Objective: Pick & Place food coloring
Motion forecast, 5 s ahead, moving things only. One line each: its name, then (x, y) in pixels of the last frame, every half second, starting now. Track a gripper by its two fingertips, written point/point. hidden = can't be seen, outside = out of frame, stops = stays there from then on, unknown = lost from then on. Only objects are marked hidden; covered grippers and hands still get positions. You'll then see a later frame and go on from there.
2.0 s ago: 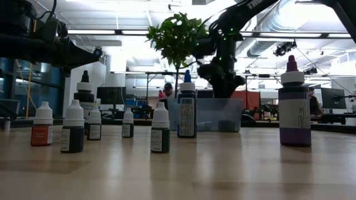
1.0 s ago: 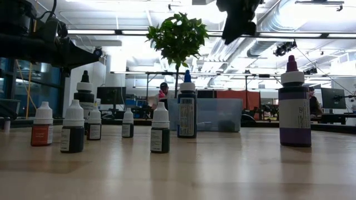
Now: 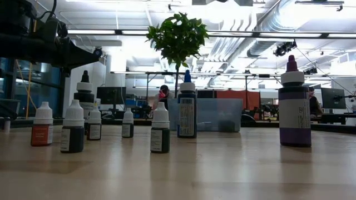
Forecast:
robot's right gripper: outside outside (184, 49)/(183, 59) (191, 88)/(186, 99) (177, 67)/(171, 81) (159, 83)/(155, 93) (157, 103)/(155, 109) (157, 114)/(155, 118) (159, 114)/(155, 118) (159, 115)/(156, 117) (152, 126)/(151, 127)

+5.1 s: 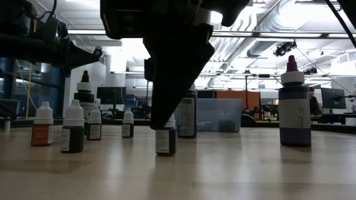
small dark dropper bottle with white cap: (166, 130) (166, 130) (166, 130) (166, 131) (165, 112) (161, 65) (184, 29) (208, 32) (215, 73) (213, 94) (219, 100)
robot's right gripper: (155, 126)/(154, 128) (155, 126)/(154, 128) (166, 129)/(162, 131) (166, 129)/(163, 131) (165, 129)/(163, 130) (160, 77)/(160, 80) (193, 21)/(194, 27) (207, 29)/(209, 31) (213, 74)/(215, 75) (213, 94)/(216, 94) (218, 95)/(221, 95)

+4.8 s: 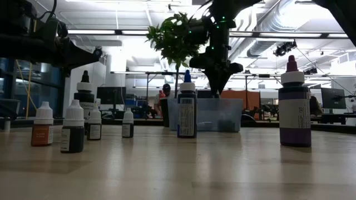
small dark dropper bottle with white cap: (216, 97) (222, 104) (224, 108) (226, 110) (226, 115) (226, 120) (226, 124) stops
robot's right gripper: (214, 95)/(218, 95) (218, 102)/(222, 102) (223, 108)/(226, 108) (222, 112)/(225, 113) (223, 113)/(227, 113) (222, 113)/(228, 114) (217, 103)/(222, 104) (210, 75)/(213, 77) (204, 42)/(203, 50) (181, 22)/(179, 34) (149, 17)/(145, 30)

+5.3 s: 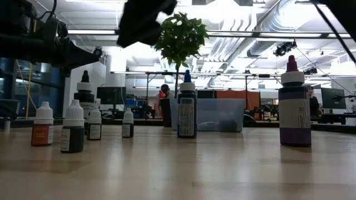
small dark dropper bottle with white cap: (73, 128) (73, 128) (73, 128) (73, 128) (73, 128) (73, 128) (73, 128) (72, 128) (77, 119) (101, 72) (144, 47)
robot's right gripper: (122, 28)/(120, 41) (103, 58)/(101, 71) (81, 99)/(82, 102) (72, 104)/(74, 106) (71, 113)/(73, 113) (70, 113)/(73, 113) (67, 113)/(70, 114) (66, 121)/(69, 121) (70, 122)/(71, 122) (85, 88)/(88, 90) (149, 29)/(150, 32)

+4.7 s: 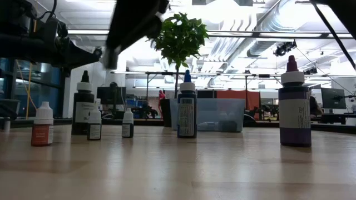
small dark dropper bottle with white cap: (112, 50) (172, 45) (200, 60) (215, 90) (217, 99) (217, 107) (216, 111) (215, 113) (215, 116) (216, 121) (216, 122)
robot's right gripper: (109, 49)/(111, 53) (180, 34)/(181, 35) (199, 60)/(201, 60) (213, 92)/(215, 93) (213, 97)/(215, 97) (217, 103)/(219, 103) (213, 109)/(216, 109) (212, 111)/(214, 112) (212, 114)/(215, 115) (212, 117)/(216, 118) (211, 117)/(217, 118)

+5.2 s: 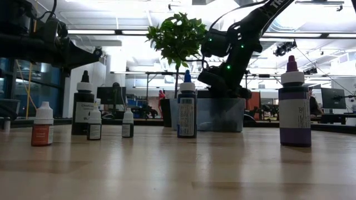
robot's right gripper: (211, 116)/(216, 117) (207, 105)/(212, 107) (217, 76)/(222, 78) (231, 35)/(234, 40) (271, 46)/(271, 47) (278, 48)/(278, 48) (276, 39)/(276, 39) (282, 38)/(282, 38) (280, 53)/(280, 53) (280, 81)/(280, 81) (281, 83)/(281, 83)

